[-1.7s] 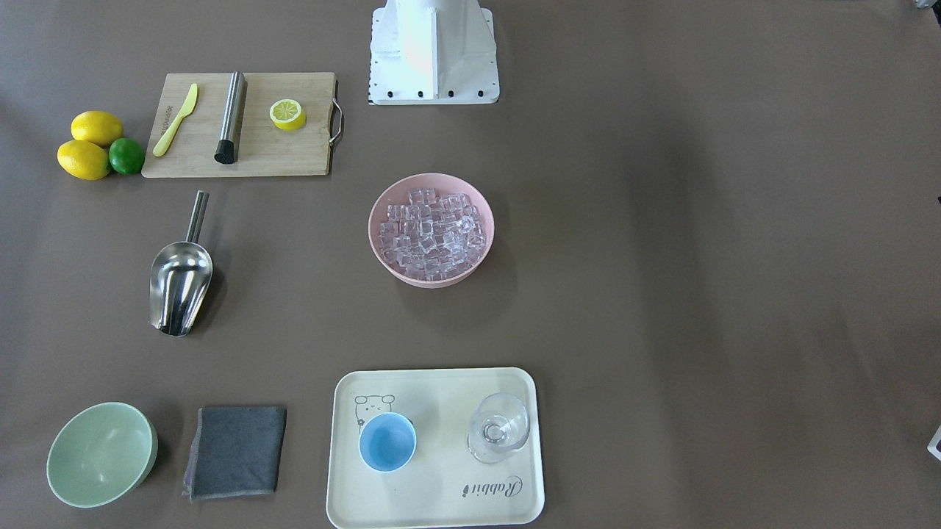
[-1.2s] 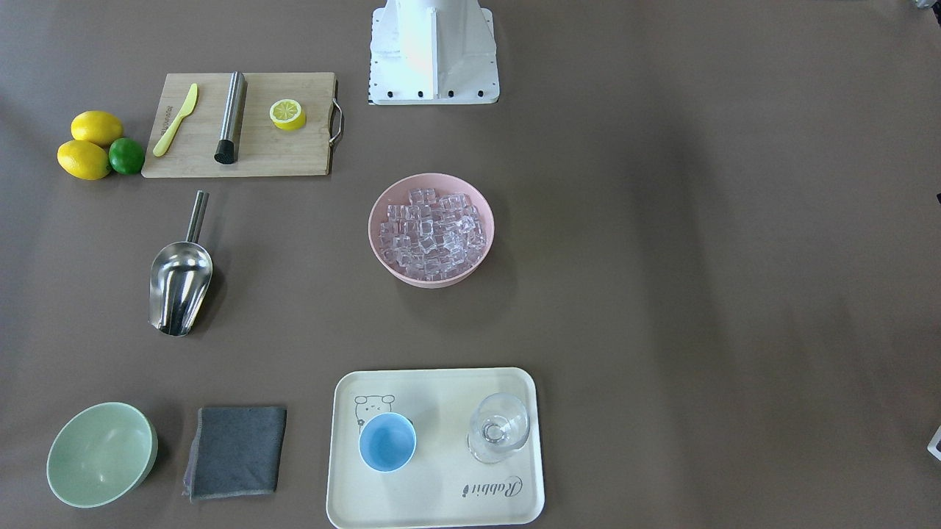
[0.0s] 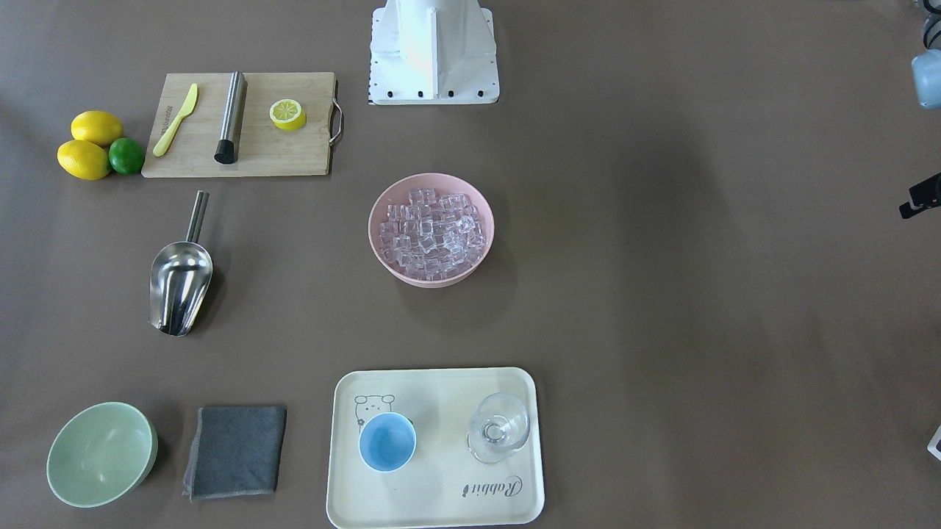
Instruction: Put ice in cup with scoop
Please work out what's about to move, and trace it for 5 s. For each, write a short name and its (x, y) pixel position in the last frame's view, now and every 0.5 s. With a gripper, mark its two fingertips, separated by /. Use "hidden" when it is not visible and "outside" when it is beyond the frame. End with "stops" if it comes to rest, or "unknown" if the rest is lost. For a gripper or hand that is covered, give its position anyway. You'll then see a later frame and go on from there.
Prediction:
metal scoop: (182, 273) (182, 273) (182, 273) (182, 273) (182, 273) (182, 273) (181, 273) (177, 272) (174, 270) (185, 260) (196, 250)
robot's left gripper: outside/(899, 212) (925, 224)/(870, 216) (832, 238)/(779, 216) (770, 230)/(722, 199) (692, 240)/(655, 202) (605, 234)/(579, 194) (564, 244)/(543, 205) (541, 269)/(526, 229) (508, 277)/(500, 235) (494, 265)/(490, 222) (491, 273)/(487, 229)
robot's right gripper: outside (34, 220)/outside (154, 207)/(106, 202) (207, 204)/(158, 202) (223, 218)/(174, 216) (222, 224)/(183, 221) (217, 221)/(201, 220) (215, 217)/(198, 215) (202, 212)/(190, 212) (174, 197)/(160, 200) (158, 191)/(145, 199)

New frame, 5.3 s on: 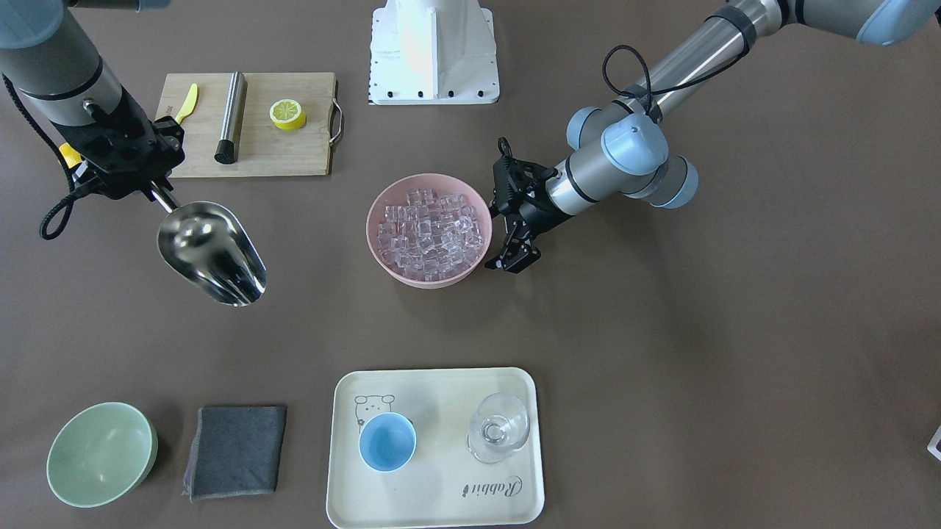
metal scoop: (204, 242) (224, 234) (226, 211) (251, 200) (279, 191) (302, 188) (318, 190) (330, 194) (343, 199) (353, 203) (361, 206)
robot's right gripper: (168, 188)/(155, 196) (183, 175)/(169, 184) (161, 170)/(151, 181) (140, 157)/(133, 170) (178, 159)/(173, 172) (224, 159)/(221, 172) (240, 164)/(237, 177) (258, 169)/(255, 182) (271, 168)/(268, 180) (288, 174)/(285, 186) (293, 178)/(289, 189)

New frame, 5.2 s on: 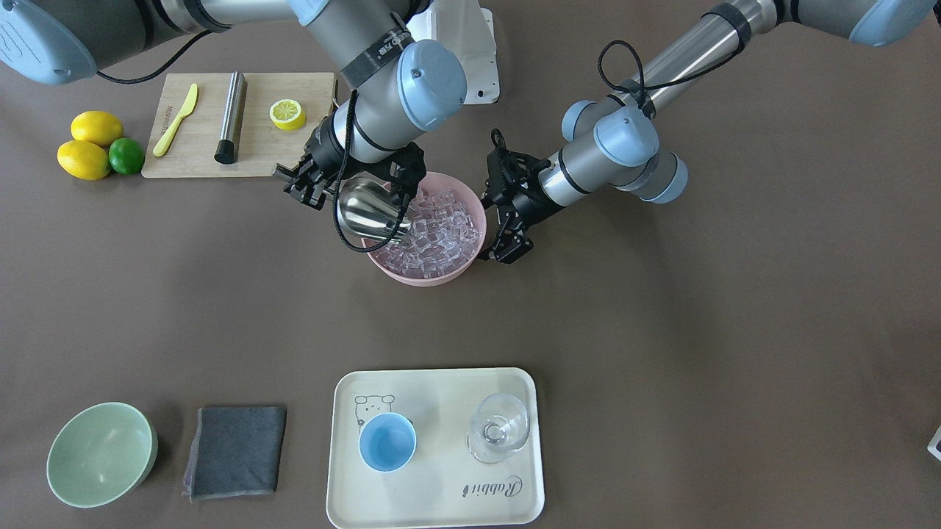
metal scoop: (365, 207) (373, 216) (382, 224) (390, 233) (397, 240) (403, 246) (402, 240) (403, 234) (405, 227) (407, 220) (392, 218)
pink bowl of ice: (425, 229) (425, 230) (425, 232) (426, 241) (427, 255) (427, 266) (425, 264) stops
small portion of clear ice cubes: (418, 235) (423, 238) (429, 241) (435, 248) (442, 256) (447, 262) (447, 258) (447, 251) (447, 244) (447, 237) (434, 237)
robot's left gripper: (477, 265)/(471, 222) (476, 265)/(471, 222) (477, 265)/(471, 222) (477, 265)/(471, 222) (478, 265)/(473, 221) (479, 265)/(474, 222) (500, 281)/(488, 236) (504, 290)/(486, 246) (486, 287)/(467, 243) (481, 286)/(463, 243) (478, 283)/(461, 240)
robot's right gripper: (295, 178)/(292, 190) (304, 188)/(301, 199) (315, 198)/(312, 209) (326, 204)/(322, 214) (337, 211)/(333, 221) (339, 220)/(335, 231) (340, 216)/(335, 226) (331, 205)/(326, 215) (333, 197)/(328, 207) (341, 193)/(335, 203) (330, 191)/(323, 201)

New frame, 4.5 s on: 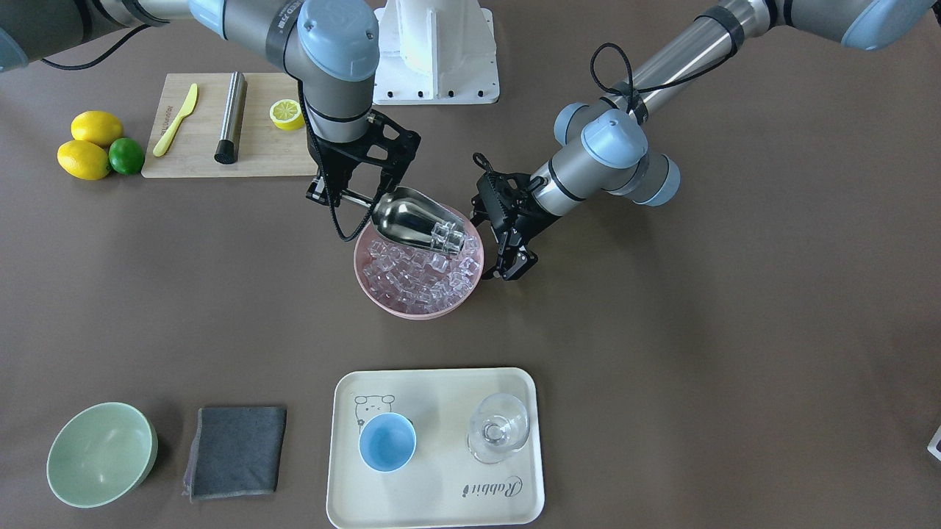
metal scoop: (407, 219) (391, 218) (341, 251) (308, 287) (288, 321) (287, 346) (295, 367) (307, 369) (320, 367) (334, 367) (347, 369)
small portion of clear ice cubes: (447, 237) (433, 237) (375, 274) (329, 303) (294, 322) hidden hidden hidden hidden hidden (390, 438)
robot's left gripper: (481, 285)/(463, 242) (478, 282)/(460, 240) (482, 282)/(464, 239) (522, 290)/(501, 246) (597, 293)/(564, 251) (672, 312)/(626, 276) (736, 314)/(682, 286) (789, 290)/(730, 270) (836, 265)/(778, 256) (877, 234)/(822, 237) (930, 211)/(877, 223)
robot's right gripper: (341, 192)/(335, 202) (327, 193)/(321, 202) (288, 220)/(278, 231) (263, 238)/(251, 248) (248, 256)/(234, 265) (273, 272)/(258, 280) (270, 279)/(254, 286) (276, 289)/(261, 296) (291, 280)/(277, 287) (293, 275)/(279, 283) (302, 278)/(288, 287)

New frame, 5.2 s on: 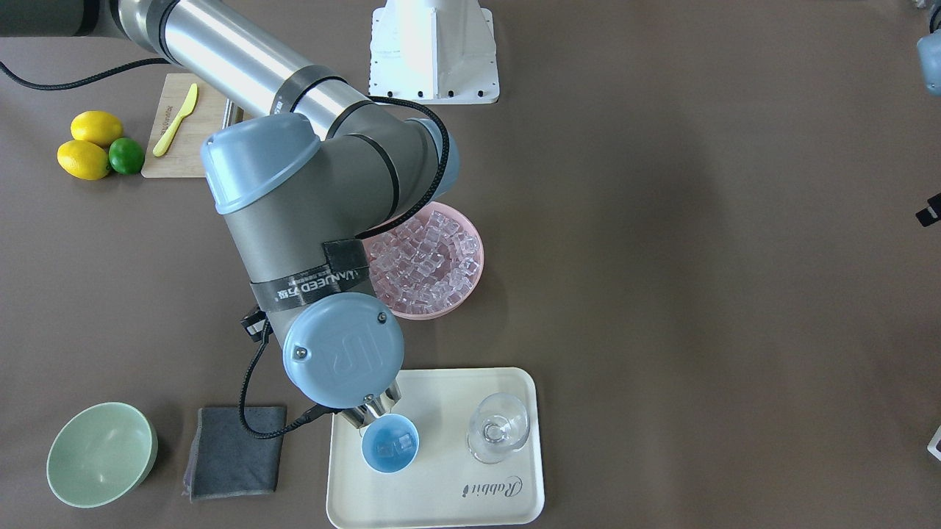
metal scoop: (353, 370) (297, 349) (242, 329) (202, 307) (194, 284) (186, 262) (202, 254) stops
robot's left gripper: outside/(916, 218) outside outside stops
robot's right gripper: (304, 281)/(290, 289) (302, 282)/(288, 291) (249, 261)/(233, 268) (191, 216)/(175, 218) (191, 202)/(177, 202) (208, 199)/(195, 198) (226, 190)/(214, 189) (226, 196)/(212, 196) (225, 207)/(175, 204) (118, 233)/(55, 231) outside

